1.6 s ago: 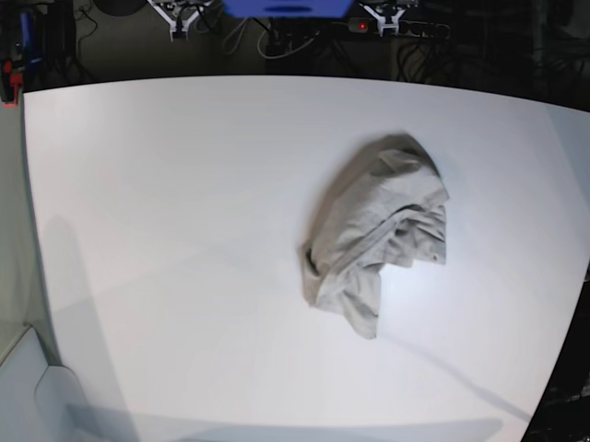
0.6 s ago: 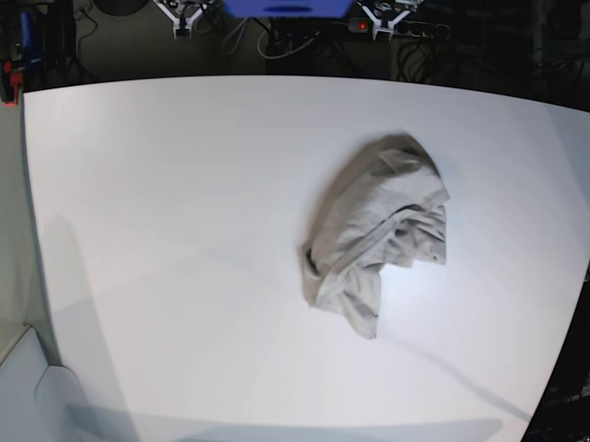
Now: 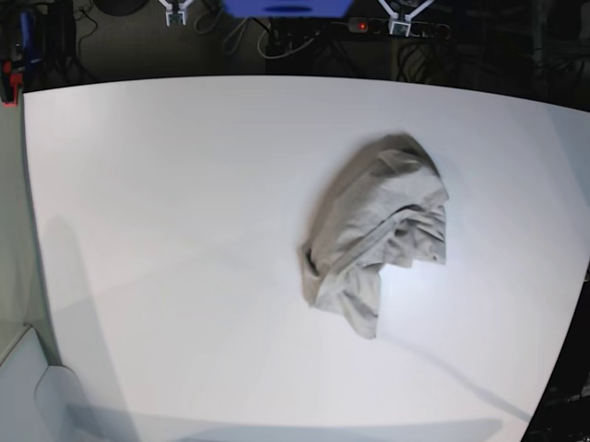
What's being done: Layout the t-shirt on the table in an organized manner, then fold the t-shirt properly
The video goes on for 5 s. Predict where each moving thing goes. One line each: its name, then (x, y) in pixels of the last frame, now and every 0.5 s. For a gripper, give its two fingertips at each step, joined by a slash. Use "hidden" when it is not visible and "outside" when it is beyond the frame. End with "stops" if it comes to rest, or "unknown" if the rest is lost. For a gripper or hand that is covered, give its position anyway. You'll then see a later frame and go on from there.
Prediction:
grey t-shirt: (376, 230) (376, 230) (376, 230) (376, 230) (376, 230) (376, 230) (376, 230) (376, 230) (376, 230) (375, 231) (374, 253)
robot's left gripper: outside (398, 9)/(398, 9) (438, 58)/(438, 58) (454, 99)/(454, 99) (483, 139)/(483, 139) (501, 149)/(475, 155) (499, 178)/(473, 186) (516, 134)/(492, 144) (520, 108)/(498, 120) stops
robot's right gripper: outside outside (151, 25)/(150, 25) (151, 69)/(149, 69) (168, 140)/(154, 143) (283, 184)/(251, 198) (293, 207)/(261, 223) (357, 231)/(333, 254) (358, 248)/(336, 270) (352, 248)/(334, 267) (350, 291)/(348, 294)

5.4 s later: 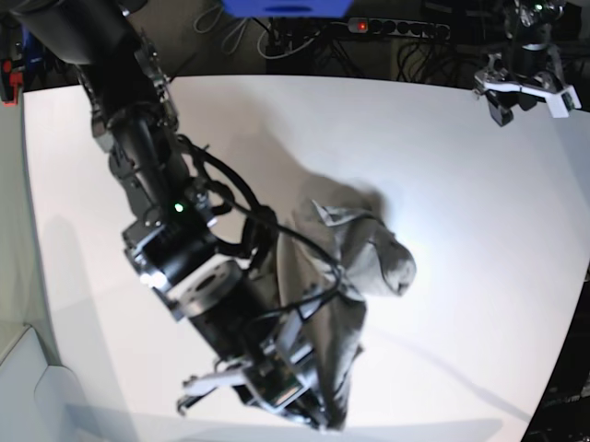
grey t-shirt: (329, 293) (324, 364) (210, 373) (201, 364) (339, 336) (373, 304) (323, 251) (322, 253) stops
robot's left gripper: (522, 111)/(500, 124) (521, 112)/(499, 124) (522, 115)/(499, 128) (519, 121)/(498, 134) (520, 134)/(500, 147) (520, 133)/(500, 146) (521, 127)/(500, 140) (469, 162)/(447, 172) (451, 163)/(428, 172) (542, 124)/(523, 137) (538, 105)/(518, 119)
robot's right gripper: (322, 411)/(319, 414) outside outside outside outside outside (203, 425)/(155, 435) (177, 372)/(126, 379) (235, 303)/(188, 321) (340, 208)/(313, 242) (370, 207)/(350, 242)

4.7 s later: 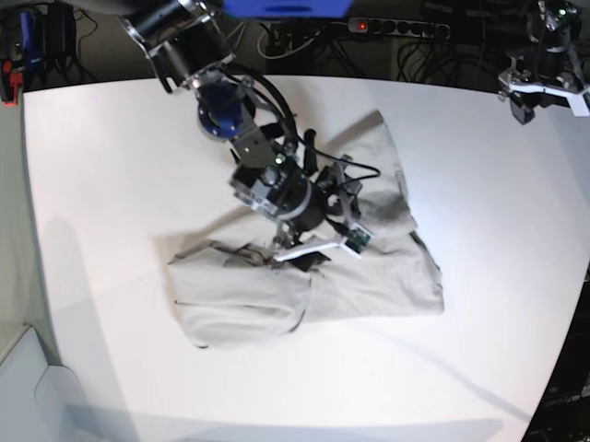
grey t-shirt: (322, 253) (320, 257) (317, 261) (315, 265) (307, 244) (302, 231) (301, 228) (316, 222) (348, 210) (369, 203) (369, 203)
robot's left gripper: (540, 109)/(520, 122) (537, 102)/(518, 116) (538, 109)/(519, 123) (539, 117)/(520, 131) (522, 175)/(505, 190) (460, 204)/(443, 216) (377, 208)/(361, 215) (383, 200)/(382, 200) (444, 182)/(443, 183) stops
robot's right gripper: (353, 218)/(329, 252) (373, 211)/(354, 246) (364, 231)/(363, 232) (298, 263)/(297, 265) (250, 137)/(249, 138) (236, 123)/(229, 131) (259, 121)/(247, 136) (255, 206)/(241, 222) (329, 224)/(318, 244) (334, 220)/(323, 238) (331, 227)/(320, 244)

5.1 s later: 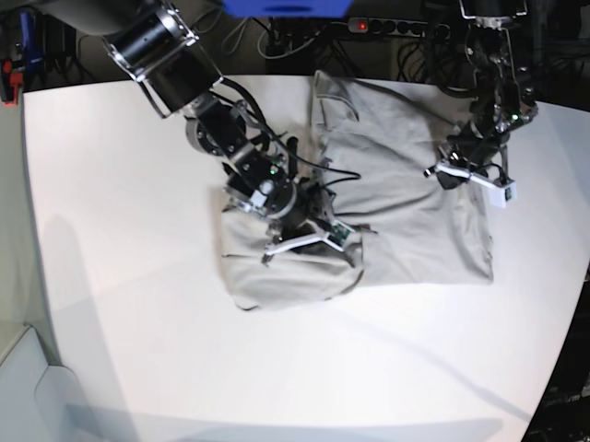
grey t-shirt: (369, 203) (350, 213) (320, 219) (318, 219) (318, 219) (318, 219) (323, 227) (282, 208) (277, 203) stops
robot's left gripper: (445, 181)/(445, 181) (446, 180)/(445, 180) (446, 180)/(446, 180) (446, 180)/(445, 181) (446, 178)/(446, 178) (446, 178)/(446, 178) (446, 179)/(446, 179) (446, 184)/(445, 184) (454, 187)/(454, 188) (473, 185)/(473, 185) (472, 184)/(472, 184)
robot's right gripper: (329, 224)/(317, 241) (282, 300)/(281, 302) (80, 292)/(79, 292) (145, 266)/(131, 268) (214, 258)/(188, 269) (217, 241)/(201, 248) (150, 261)/(149, 261) (124, 150)/(123, 150) (139, 132)/(121, 133) (109, 205)/(74, 210) (140, 250)/(113, 266)

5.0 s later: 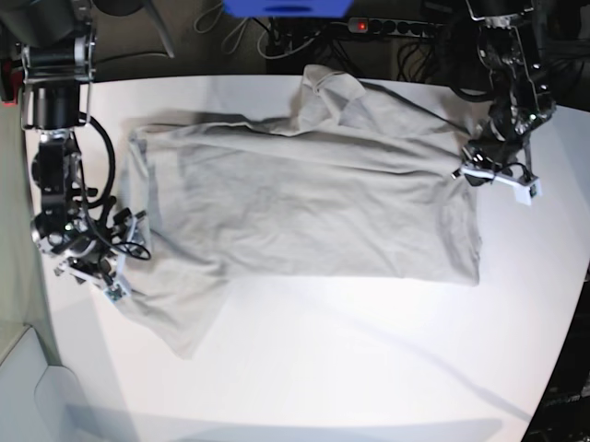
grey t-shirt: (278, 203) (278, 203) (280, 203) (281, 203) (267, 202) (257, 199) (256, 198) (256, 198) (263, 193) (268, 182) (297, 170)
robot's left gripper: (472, 184)/(472, 184) (472, 185)/(472, 185) (472, 185)/(472, 186) (472, 185)/(471, 186) (472, 191)/(472, 191) (473, 191)/(472, 192) (470, 200)/(470, 200) (411, 212)/(411, 212) (395, 228)/(394, 228) (393, 199)/(393, 199) (473, 171)/(472, 171)
robot's right gripper: (140, 250)/(113, 266) (145, 249)/(118, 265) (142, 243)/(128, 251) (84, 269)/(83, 269) (23, 217)/(22, 217) (46, 184)/(22, 185) (69, 190)/(34, 193) (206, 185)/(174, 207) (283, 143)/(253, 165) (325, 111)/(301, 146) (184, 232)/(153, 260)

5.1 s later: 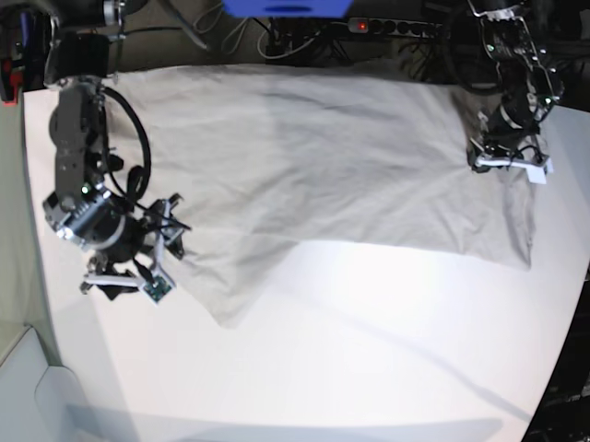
grey t-shirt: (304, 168) (304, 168) (304, 168) (304, 168) (304, 168) (304, 171) (311, 185) (317, 198) (312, 199) stops
robot's left gripper: (477, 170)/(477, 170) (476, 167)/(476, 168) (476, 167)/(476, 167) (476, 167)/(475, 167) (476, 167)/(475, 167) (474, 166)/(474, 167) (472, 167)/(472, 167) (463, 173)/(463, 173) (448, 181)/(448, 181) (447, 196)/(447, 196) (495, 256)/(495, 257)
robot's right gripper: (180, 254)/(150, 281) (210, 305)/(182, 320) (234, 303)/(207, 315) (216, 301)/(187, 308) (208, 291)/(201, 292) (167, 335)/(165, 335) (112, 423)/(110, 423) (95, 360)/(94, 360) (93, 310)/(74, 308) (139, 285)/(115, 298) (220, 190)/(201, 209)

